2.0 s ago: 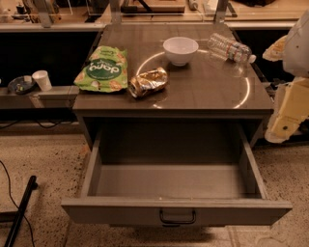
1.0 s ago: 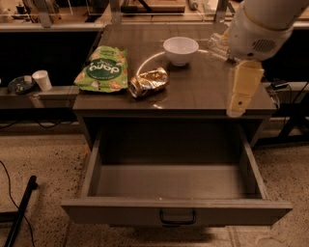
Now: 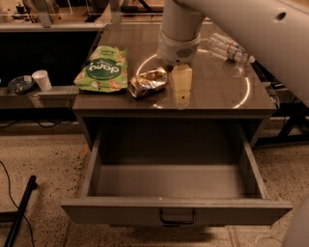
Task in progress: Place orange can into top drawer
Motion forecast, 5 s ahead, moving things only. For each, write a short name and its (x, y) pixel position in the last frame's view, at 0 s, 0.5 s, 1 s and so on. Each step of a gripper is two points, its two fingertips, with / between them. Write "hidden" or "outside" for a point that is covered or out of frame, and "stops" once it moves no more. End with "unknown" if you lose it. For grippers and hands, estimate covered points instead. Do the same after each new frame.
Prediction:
orange can: (148, 82) (148, 82) (148, 82) (148, 83) (149, 84) (154, 89) (157, 90) (178, 92) (199, 111) (204, 119) (206, 118)
robot gripper with yellow fingers: (182, 106)/(160, 58) (172, 109)/(147, 64) (164, 108)/(137, 68) (158, 108)/(137, 72) (153, 109)/(136, 77) (148, 107)/(138, 87) (148, 106)/(140, 83) (163, 103)/(161, 79) (181, 113)/(186, 92) (186, 116)/(190, 97) (186, 116)/(191, 96)

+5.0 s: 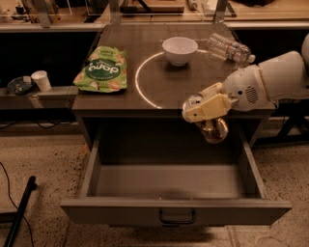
orange can: (206, 118) (197, 127) (182, 138) (177, 141) (172, 141) (164, 142) (157, 145) (155, 149) stops
robot gripper with yellow fingers: (186, 116)/(191, 96) (183, 124)/(187, 106) (174, 135)/(177, 120) (170, 138)/(172, 123) (164, 138)/(167, 123) (156, 141)/(159, 125) (148, 145)/(152, 130) (146, 148)/(151, 133) (145, 150)/(150, 135) (145, 148)/(149, 134) (144, 148)/(150, 131)

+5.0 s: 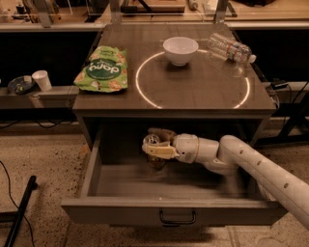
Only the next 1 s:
robot gripper with yellow fingers: (144, 148)/(150, 131) (147, 159)/(158, 126) (150, 163)/(159, 124)

